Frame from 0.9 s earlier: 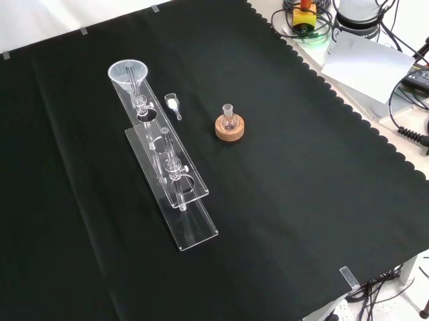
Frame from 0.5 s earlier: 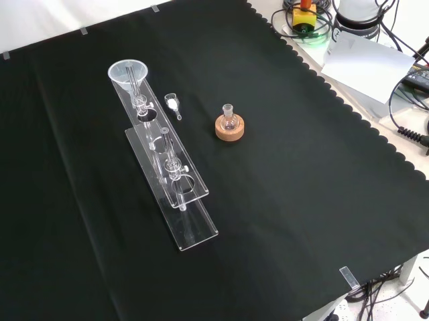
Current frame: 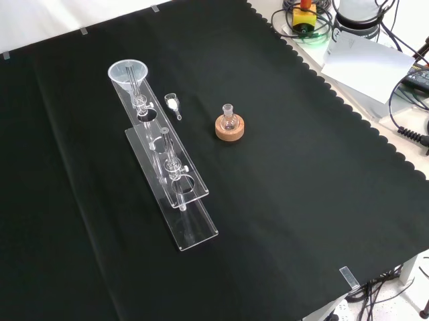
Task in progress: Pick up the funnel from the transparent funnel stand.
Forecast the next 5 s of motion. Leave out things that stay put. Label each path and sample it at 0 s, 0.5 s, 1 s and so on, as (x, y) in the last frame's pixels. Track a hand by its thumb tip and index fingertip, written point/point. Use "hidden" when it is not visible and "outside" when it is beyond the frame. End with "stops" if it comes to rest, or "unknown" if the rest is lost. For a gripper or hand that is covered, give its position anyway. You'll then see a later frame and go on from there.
five-fingered robot hand: outside outside outside (163, 8)/(116, 5) (156, 38)/(105, 31) (156, 58)/(103, 56) (157, 67)/(100, 65) (158, 72)/(100, 72) (159, 76)/(100, 76) (158, 79)/(100, 79) (156, 80)/(99, 82)

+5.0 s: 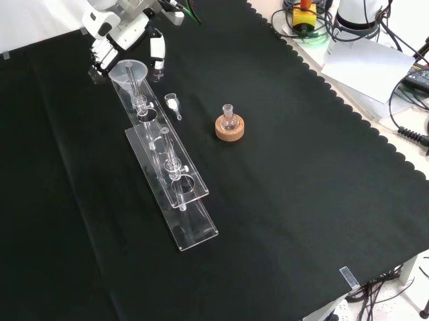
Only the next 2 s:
translucent plastic funnel: (129, 76) (129, 76) (129, 74) (128, 56) (136, 35)
five-fingered robot hand: (156, 80)/(99, 82) (156, 81)/(100, 85) (154, 81)/(104, 85) (151, 68)/(101, 72) (158, 48)/(108, 49)

